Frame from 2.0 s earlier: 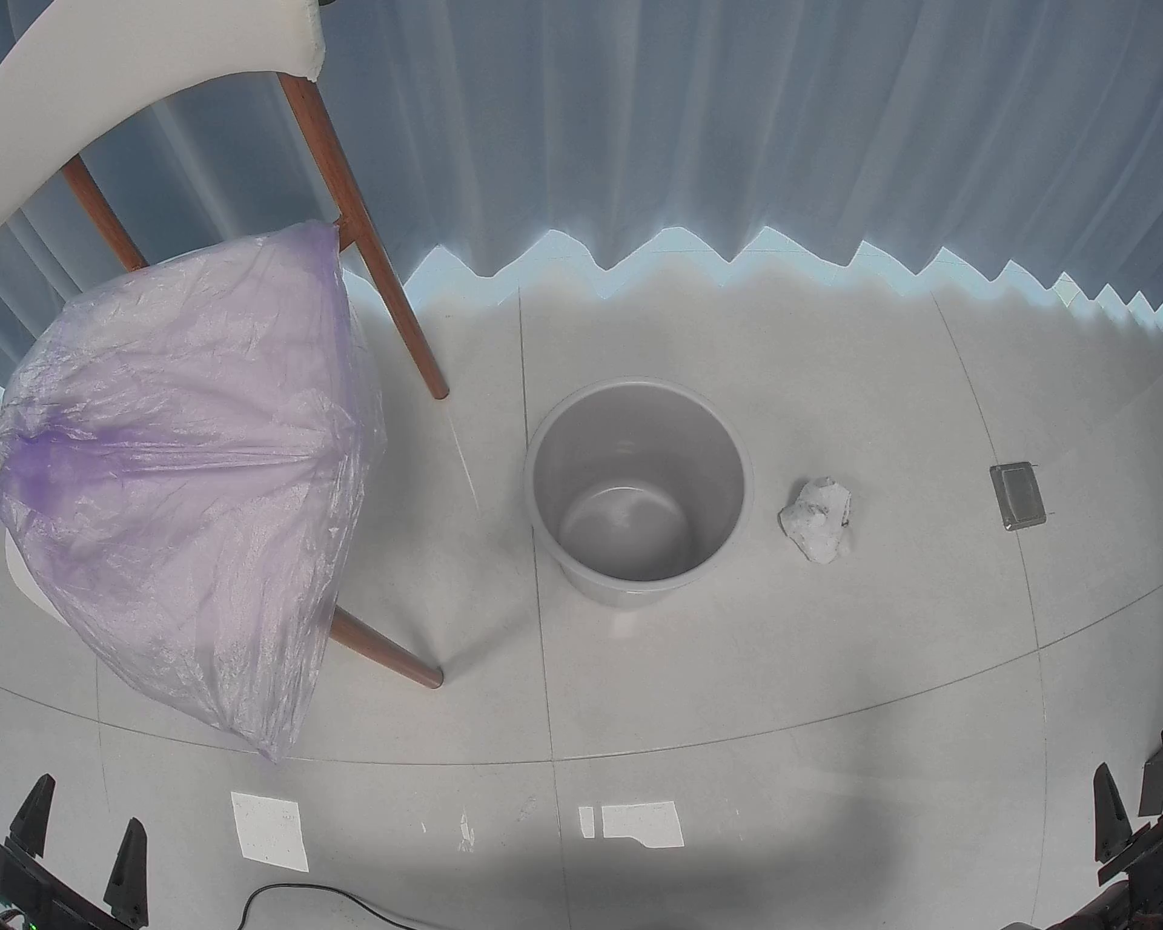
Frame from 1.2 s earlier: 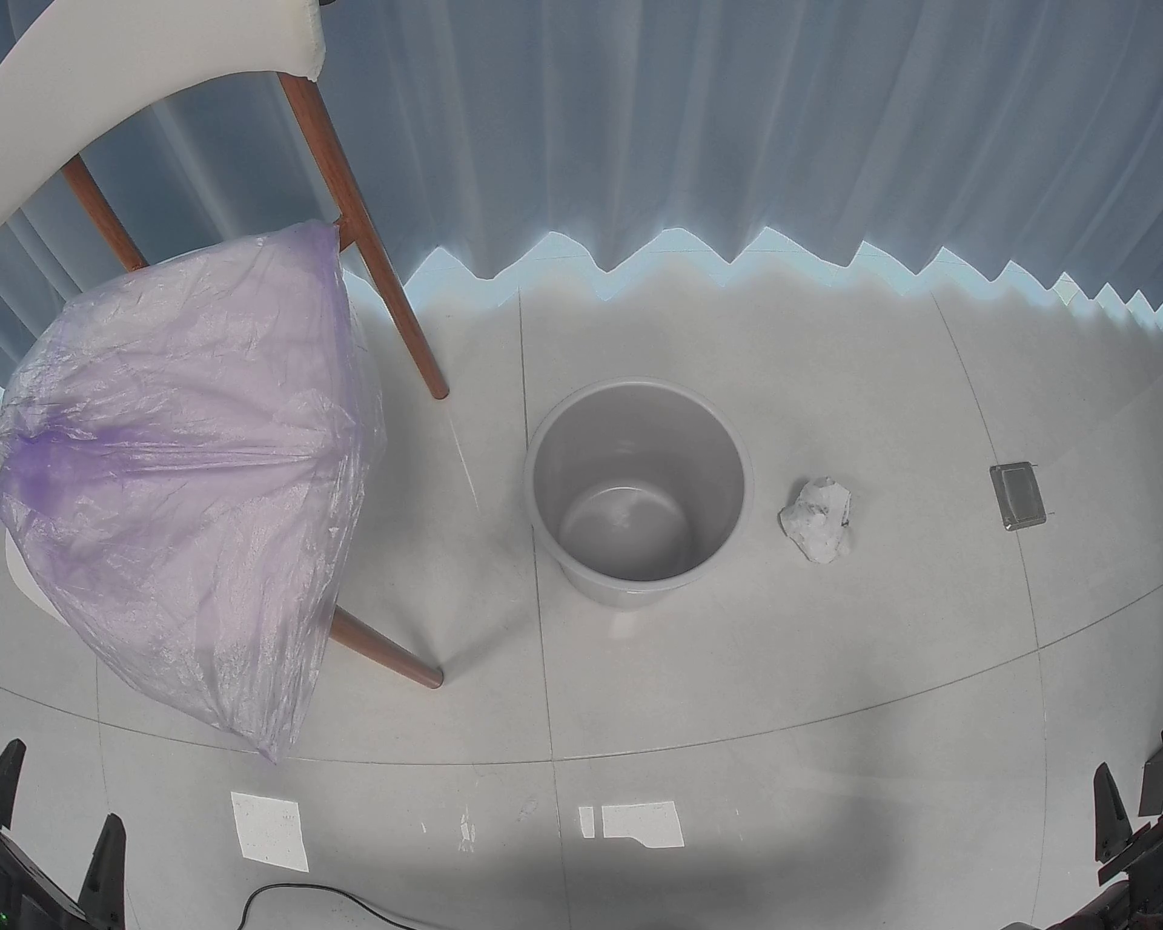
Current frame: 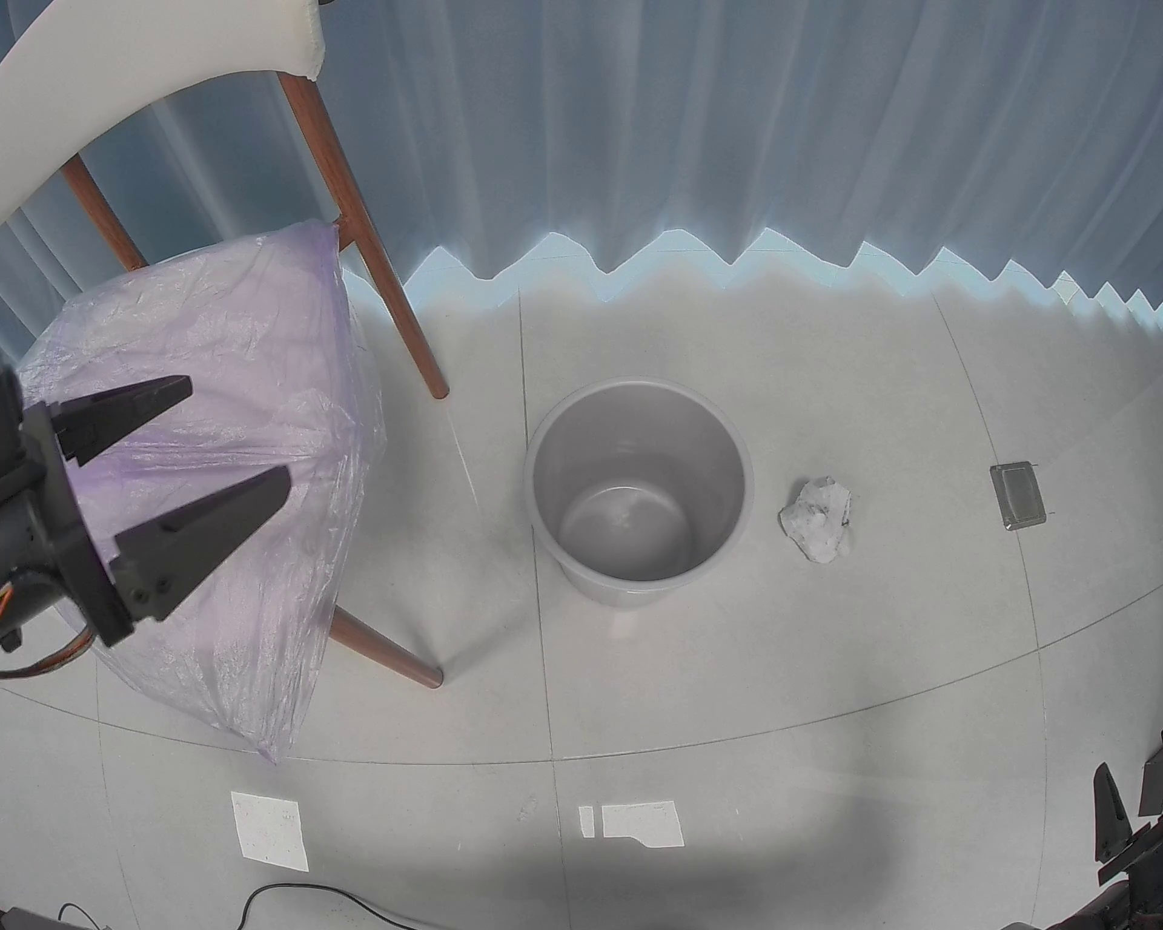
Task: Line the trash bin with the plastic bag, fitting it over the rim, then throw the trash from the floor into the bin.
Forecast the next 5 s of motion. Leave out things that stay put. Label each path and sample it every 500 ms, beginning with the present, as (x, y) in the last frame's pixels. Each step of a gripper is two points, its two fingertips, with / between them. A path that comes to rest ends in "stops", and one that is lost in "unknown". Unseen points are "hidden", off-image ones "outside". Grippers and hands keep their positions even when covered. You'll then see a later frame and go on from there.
purple plastic bag: (189, 476) (189, 476) (189, 476) (189, 476) (187, 474) (189, 470) (216, 468) (241, 465) (234, 455) (254, 454) (261, 467)
robot's left gripper: (190, 384)/(281, 475) (238, 344)/(377, 436) (253, 398)/(350, 520) (289, 406)/(381, 514) (265, 402)/(350, 501) (318, 424)/(324, 429) (366, 421)/(374, 424) (342, 409)/(348, 410) (288, 359)/(291, 356) (341, 357)/(344, 355) (345, 359)/(348, 357)

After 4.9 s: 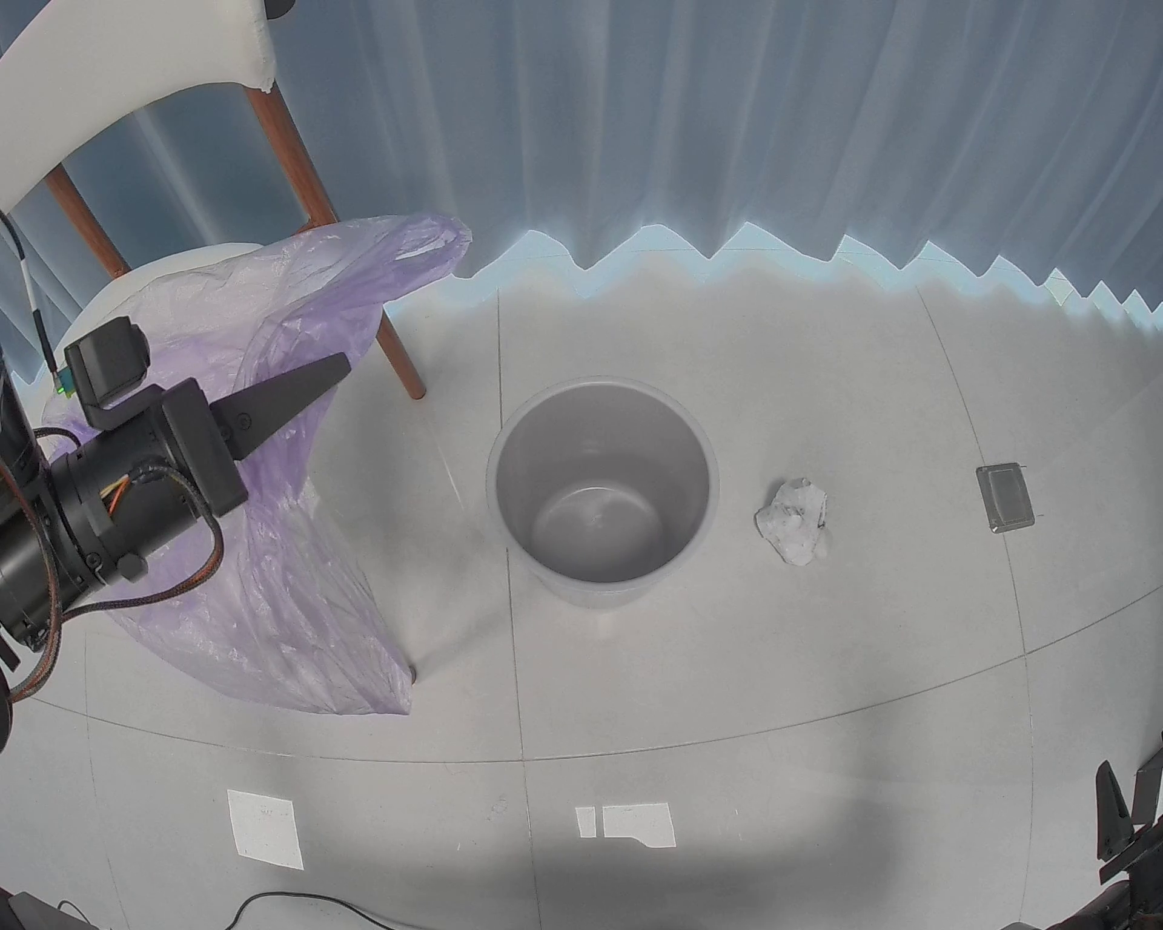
purple plastic bag: (254, 463) (302, 485) (407, 517) (525, 530) (607, 545) (689, 560) (676, 544) (652, 532) (648, 535) (654, 549) (642, 549)
robot's left gripper: (338, 366)/(342, 364) (397, 320)/(401, 319) (530, 362)/(536, 362) (722, 420)/(731, 421) (776, 413)/(785, 414) (744, 425)/(753, 426) (690, 445)/(697, 447) (606, 444)/(612, 445) (577, 451)/(583, 452) (577, 470)/(583, 472) (542, 488)/(547, 490)

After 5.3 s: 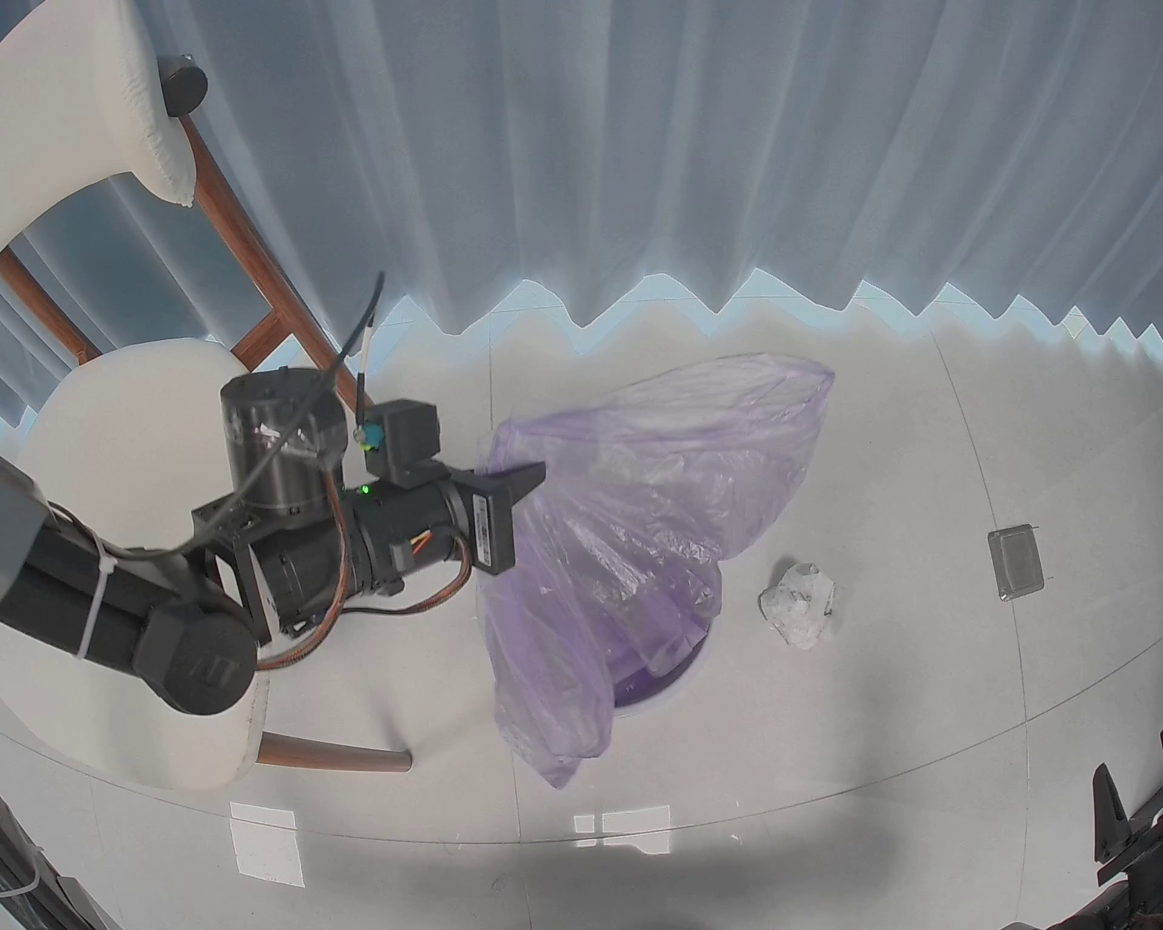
purple plastic bag: (631, 545) (631, 566) (632, 587) (630, 594) (623, 583) (614, 570) (599, 558) (583, 555) (584, 549) (597, 553) (607, 555)
robot's left gripper: (536, 467)/(542, 469) (619, 464)/(625, 469) (625, 507)/(630, 512) (605, 509)/(610, 515) (571, 497)/(577, 501) (556, 478)/(562, 482) (546, 466)/(552, 470) (529, 462)/(535, 466) (541, 457)/(548, 460) (581, 443)/(587, 446) (615, 449)/(621, 452)
robot's right gripper: (1103, 770)/outside (1100, 770)/(1161, 738) (1123, 716)/outside (1023, 657)/(1083, 639) (874, 657)/(943, 637) (830, 562)/(834, 561) (718, 542)/(722, 541) (625, 572)/(629, 571) (686, 559)/(691, 558) (699, 657)/(704, 655) (555, 735)/(561, 732)

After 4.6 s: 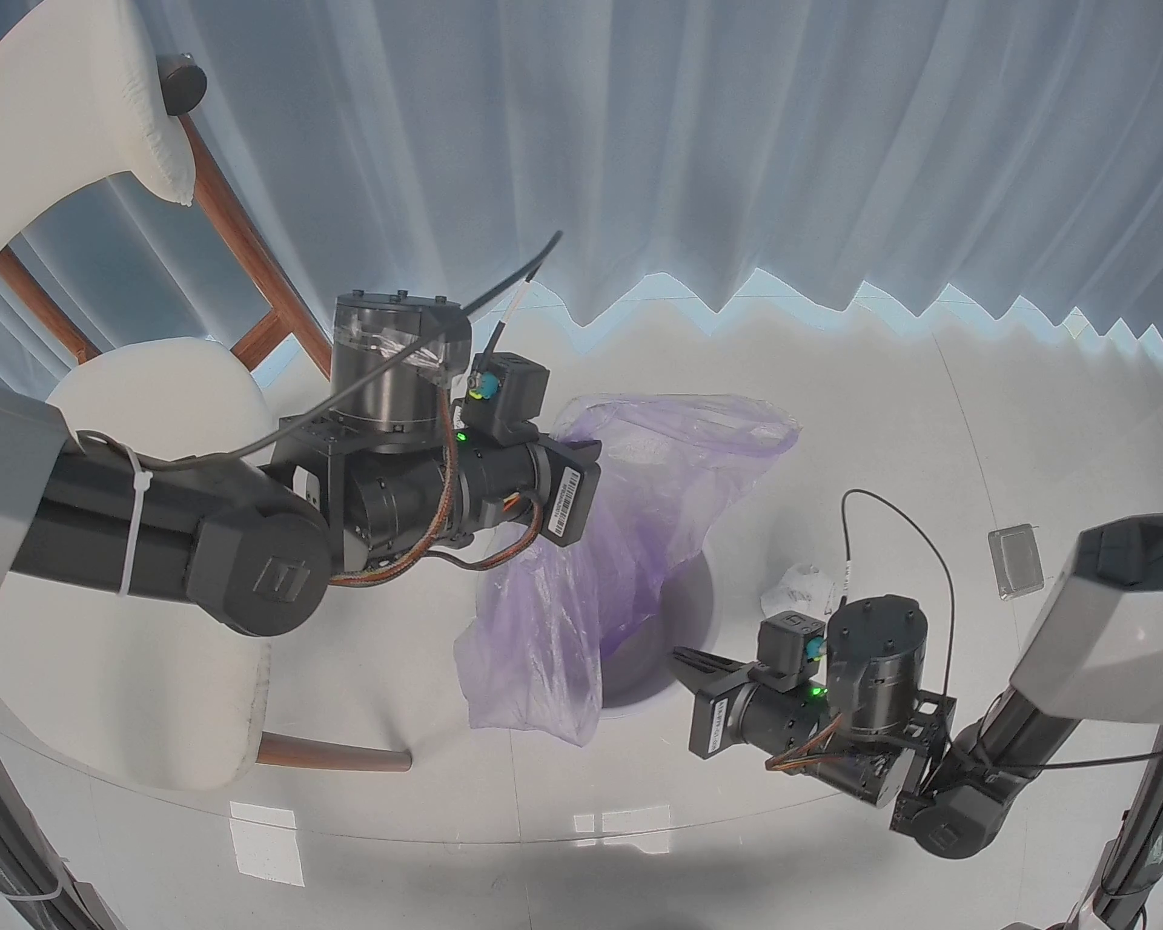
purple plastic bag: (600, 554) (609, 556) (613, 543) (629, 532) (630, 545) (625, 571) (635, 605) (658, 650) (659, 649) (658, 645) (655, 640)
robot's left gripper: (590, 446)/(597, 449) (615, 450)/(622, 453) (612, 445)/(618, 448) (612, 445)/(618, 448) (588, 491)/(594, 494) (561, 513)/(567, 516) (594, 601)/(600, 605) (592, 677)/(597, 682) (602, 663)/(608, 668) stops
robot's right gripper: (676, 662)/(681, 660) (526, 746)/(531, 743) (452, 680)/(457, 678) (570, 568)/(575, 567) (537, 646)/(542, 645) (521, 726)/(527, 726) (749, 671)/(752, 674) (790, 586)/(830, 672) (770, 613)/(816, 694) (732, 609)/(782, 687) (736, 637)/(738, 641)

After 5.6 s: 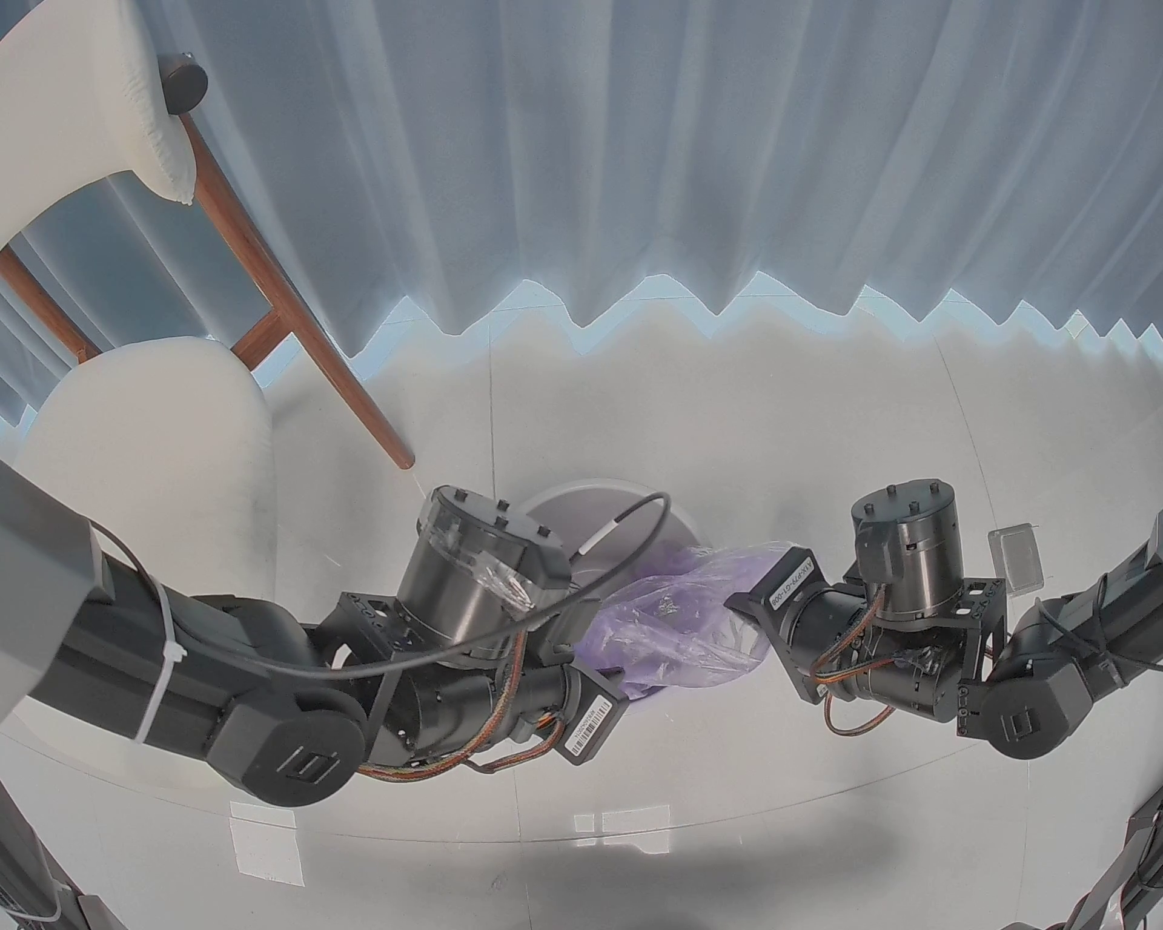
purple plastic bag: (651, 634) (646, 633) (641, 632) (638, 621) (640, 618) (645, 618) (639, 633) (625, 637) (618, 631) (622, 646) (625, 660)
robot's left gripper: (594, 656)/(617, 674) (496, 579)/(610, 628) (406, 624)/(507, 683) (422, 652)/(508, 733) (445, 609)/(530, 682) (481, 591)/(547, 641) (507, 607)/(511, 610) (499, 611)/(504, 614) (485, 600)/(490, 601) (483, 647)/(489, 646) (511, 655)/(516, 653)
robot's right gripper: (733, 607)/(736, 612) (727, 614)/(730, 618) (747, 619)/(750, 622) (767, 576)/(770, 580) (766, 567)/(769, 571) (755, 574)/(758, 578) (753, 592)/(756, 595) (739, 574)/(742, 577) (744, 541)/(747, 545) (724, 529)/(728, 530) (717, 545)/(720, 544)

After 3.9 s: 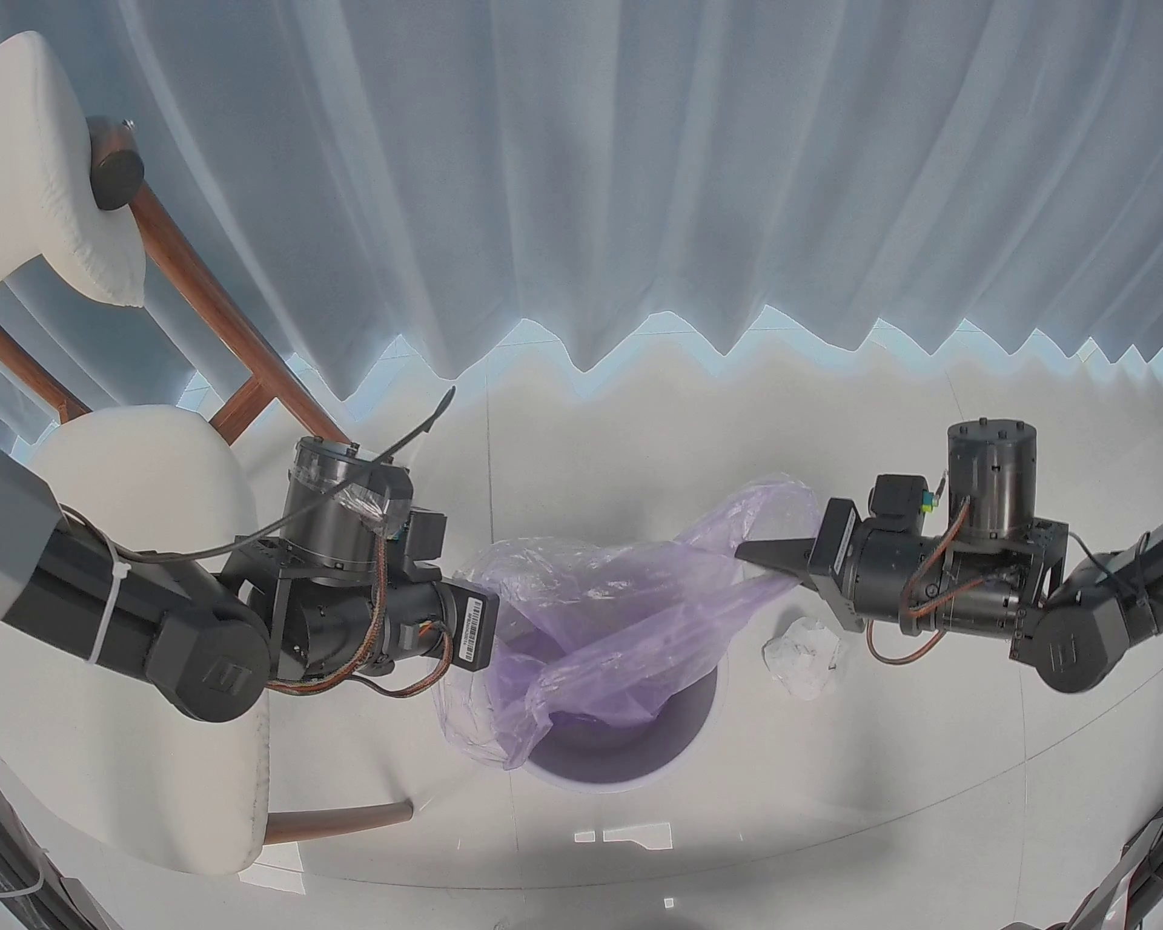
purple plastic bag: (618, 628) (621, 643) (624, 657) (628, 668) (633, 668) (638, 665) (638, 644) (629, 612) (621, 580) (613, 554) (596, 554)
robot's left gripper: (487, 598)/(493, 600) (482, 650)/(488, 650) (506, 655)/(512, 653) (512, 616)/(515, 612) (503, 634)/(506, 630) (489, 645)/(492, 641) (472, 636)/(475, 632) (452, 621)/(455, 616) (446, 558)/(448, 553) (468, 526)/(471, 521) (456, 533)/(458, 528)
robot's right gripper: (744, 558)/(746, 561) (727, 524)/(730, 526) (719, 541)/(723, 540) (722, 552)/(726, 551) (759, 545)/(762, 545) (781, 534)/(783, 535) (806, 503)/(807, 504) (820, 499)/(821, 500) (816, 489)/(817, 491) (771, 470)/(772, 473) (735, 475)/(739, 480)

